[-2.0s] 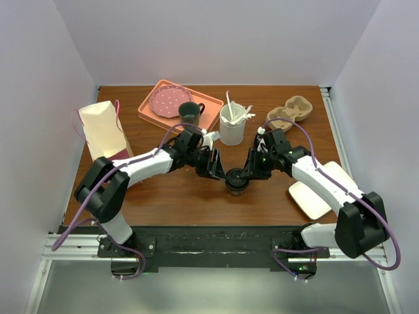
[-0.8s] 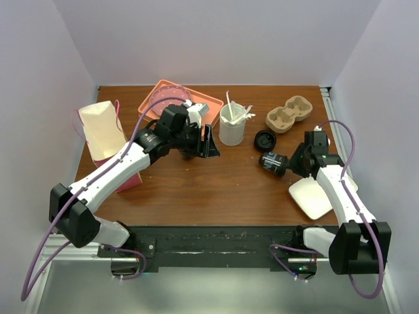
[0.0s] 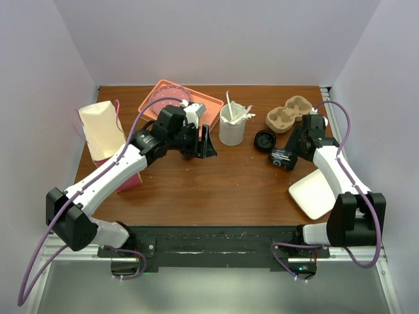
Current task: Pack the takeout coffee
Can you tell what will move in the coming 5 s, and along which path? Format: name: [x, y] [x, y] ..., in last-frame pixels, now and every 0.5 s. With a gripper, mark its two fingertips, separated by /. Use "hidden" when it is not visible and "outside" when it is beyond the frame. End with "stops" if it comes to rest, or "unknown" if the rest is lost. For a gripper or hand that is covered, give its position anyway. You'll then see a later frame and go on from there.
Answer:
black lidded coffee cup: [283, 159] [282, 163] [278, 175] [275, 177] [272, 180] [268, 181] [272, 179] [282, 172] [287, 168] [285, 170] [285, 171]
robot's left gripper: [204, 151]/[216, 153] [204, 151]/[215, 153] [204, 151]/[215, 153] [202, 152]/[214, 154] [202, 152]/[213, 155] [201, 153]/[213, 156] [200, 152]/[212, 155] [199, 151]/[211, 154] [186, 141]/[200, 143] [172, 126]/[188, 127] [168, 117]/[185, 118]
robot's right gripper: [288, 149]/[299, 154] [288, 154]/[297, 158] [289, 162]/[296, 166] [291, 161]/[303, 168] [283, 176]/[292, 186] [272, 178]/[279, 185] [277, 175]/[281, 179] [289, 167]/[294, 169] [288, 159]/[293, 159] [280, 161]/[285, 160] [275, 166]/[281, 163]

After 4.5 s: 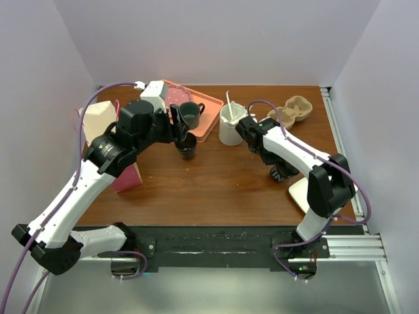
robot's left gripper: [172, 125]/[188, 126] [168, 117]/[185, 118] [165, 116]/[183, 117] [157, 118]/[176, 117] [151, 121]/[171, 120] [154, 125]/[173, 124] stops
robot's right gripper: [279, 162]/[284, 160] [274, 167]/[281, 163] [267, 166]/[280, 161] [287, 122]/[300, 127] [278, 105]/[287, 110] [285, 102]/[294, 107] [288, 104]/[297, 109] [288, 105]/[296, 111] [288, 107]/[296, 113] [289, 109]/[294, 113] [289, 106]/[294, 110]

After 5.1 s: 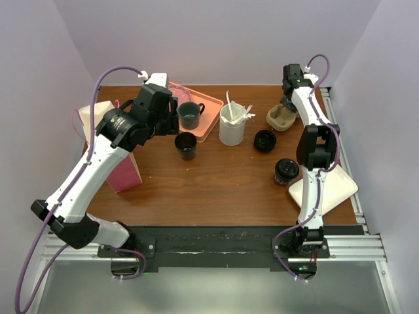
pink and cream paper bag: [111, 145] [111, 145] [111, 145] [111, 145] [111, 145] [111, 145] [111, 145] [111, 145] [111, 145] [117, 150] [129, 160]
brown pulp cup carrier: [289, 111] [290, 111] [291, 114] [292, 110] [294, 112] [296, 111] [299, 105] [299, 95] [288, 89] [277, 88] [271, 88]
robot's left gripper: [155, 124]/[175, 124] [157, 124]/[176, 125] [157, 126]/[177, 126] [157, 126]/[177, 126] [157, 125]/[177, 126] [157, 125]/[177, 126] [160, 126]/[180, 127] [148, 120]/[169, 119] [95, 119]/[116, 113] [113, 117]/[121, 115] [118, 127]/[118, 127]
robot's right gripper: [289, 106]/[294, 110] [290, 107]/[296, 110] [291, 110]/[297, 112] [290, 106]/[296, 109] [294, 107]/[301, 109] [294, 104]/[301, 105] [300, 105]/[305, 106] [300, 96]/[305, 97] [287, 82]/[292, 84] [269, 83]/[275, 84] [267, 82]/[272, 83]

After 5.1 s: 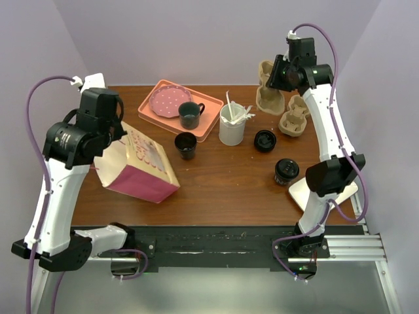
pink and cream paper bag: [133, 162] [142, 163] [152, 165] [170, 174] [187, 184] [207, 179] [218, 172] [219, 170] [217, 170] [213, 171] [212, 172]
brown pulp cup carrier: [270, 88] [274, 89] [279, 91] [281, 90] [283, 89] [283, 91] [282, 86] [268, 82] [240, 92] [218, 118] [218, 143]
robot's left gripper: [114, 128]/[114, 128] [126, 126]/[126, 126] [157, 144]/[157, 144] [184, 162]/[184, 162] [207, 160]/[207, 160] [229, 147]/[229, 147] [229, 137]/[241, 142] [202, 120]/[219, 124] [179, 135]/[196, 138] [188, 138]/[190, 139] [194, 140]/[194, 140]
robot's right gripper: [269, 84]/[274, 85] [275, 84]/[281, 86] [277, 88]/[283, 89] [277, 88]/[283, 89] [280, 86]/[286, 87] [280, 89]/[286, 90] [280, 88]/[286, 89] [262, 79]/[268, 80] [246, 86]/[250, 86] [212, 118]/[217, 119] [218, 142]/[224, 143]

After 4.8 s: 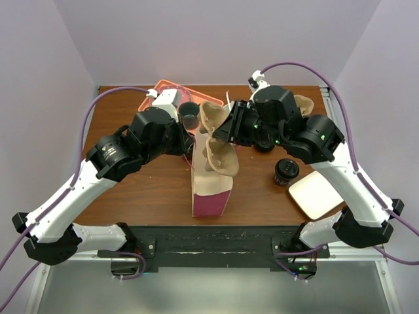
pink and cream paper bag: [212, 172] [213, 172] [212, 173] [211, 174] [210, 172] [210, 171] [209, 171] [207, 170] [203, 168] stops
brown pulp cup carrier: [218, 138] [219, 152] [213, 158] [210, 162] [208, 163] [209, 165] [208, 167] [207, 168] [203, 167] [201, 168] [199, 172]
robot's left gripper: [192, 139]/[192, 139] [195, 141]/[195, 141] [194, 143]/[194, 143] [191, 146]/[191, 146] [188, 147]/[188, 147] [186, 151]/[186, 151] [184, 153]/[184, 153] [183, 156]/[183, 156] [182, 160]/[182, 160] [178, 161]/[186, 161] [174, 144]/[187, 144]
robot's right gripper: [216, 134]/[222, 135] [217, 147]/[224, 149] [210, 149]/[217, 150] [207, 153]/[214, 153] [203, 157]/[210, 155] [203, 159]/[209, 158] [201, 162]/[207, 160] [200, 166]/[207, 164] [197, 171]/[209, 167] [188, 162]/[202, 158] [178, 145]/[193, 142]

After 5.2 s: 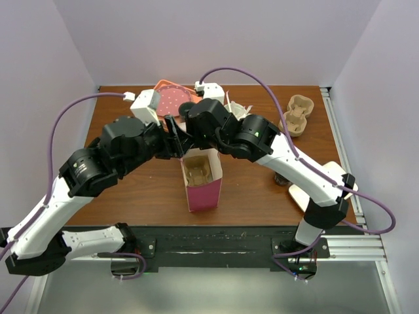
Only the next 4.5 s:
pink and cream paper bag: [201, 167] [201, 167] [201, 167] [201, 167] [201, 167] [201, 167] [201, 167] [201, 168] [202, 175] [202, 184]
brown pulp cup carrier: [198, 174] [198, 174] [198, 174] [198, 174] [198, 174] [198, 174] [198, 174] [198, 174] [201, 182] [202, 190]
robot's left gripper: [177, 136]/[192, 137] [196, 128]/[209, 132] [202, 126]/[214, 130] [205, 134]/[216, 138] [202, 135]/[208, 142] [175, 126]/[186, 131] [181, 105]/[194, 113] [193, 116]/[204, 127] [201, 130]/[201, 130] [185, 138]/[185, 138]
robot's right gripper: [188, 137]/[203, 135] [202, 132]/[219, 131] [207, 130]/[224, 130] [208, 141]/[225, 143] [202, 138]/[216, 138] [246, 104]/[259, 105] [224, 155]/[239, 154] [229, 155]/[244, 153] [237, 154]/[252, 153] [231, 161]/[247, 159]

